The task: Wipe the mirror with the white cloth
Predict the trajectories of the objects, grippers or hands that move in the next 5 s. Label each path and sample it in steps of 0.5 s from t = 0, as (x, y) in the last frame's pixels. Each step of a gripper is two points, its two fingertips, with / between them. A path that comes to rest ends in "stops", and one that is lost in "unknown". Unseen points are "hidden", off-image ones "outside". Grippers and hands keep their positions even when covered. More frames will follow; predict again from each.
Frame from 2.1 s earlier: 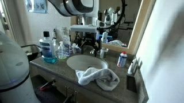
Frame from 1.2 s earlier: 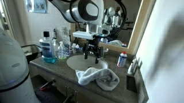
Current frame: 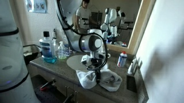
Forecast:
white cloth: (100, 80) (100, 78) (101, 72) (104, 56) (106, 36) (106, 22) (105, 18) (102, 19) (104, 19) (110, 19) (112, 22)
gripper: (98, 82)/(97, 79) (98, 80)/(98, 79) (99, 70)/(99, 70) (103, 54)/(103, 54) (105, 32)/(105, 31) (104, 17)/(104, 17) (104, 16)/(104, 16) (99, 18)/(99, 18) (101, 15)/(101, 15) (113, 15)/(113, 15) (111, 20)/(110, 20)

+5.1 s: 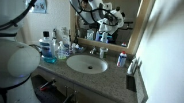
white cloth: (112, 23) (105, 27) (97, 29) (93, 28) (93, 24) (96, 20) (105, 16) (108, 15) (108, 22) (102, 30) (99, 30)
gripper: (110, 21)/(110, 20) (102, 26)/(102, 26) (94, 28)/(94, 28) (91, 27)/(91, 27) (90, 24)/(90, 24) (93, 18)/(93, 18) (104, 13)/(104, 13) (107, 14)/(107, 14) (106, 21)/(106, 21) (101, 29)/(101, 29) (97, 28)/(97, 28)

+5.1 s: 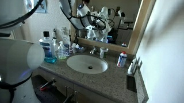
white cloth: (99, 30) (99, 23) (104, 18) (110, 19) (114, 18) (113, 22) (111, 33) (109, 46) (107, 58) (106, 70) (107, 78)
gripper: (97, 28)/(97, 28) (98, 21)/(97, 21) (103, 16)/(103, 16) (109, 16)/(109, 16) (115, 16)/(114, 16) (113, 18)/(113, 18) (109, 25)/(109, 25) (109, 43)/(109, 42) (107, 53)/(107, 53) (105, 59)/(104, 58) (107, 60)/(106, 56)

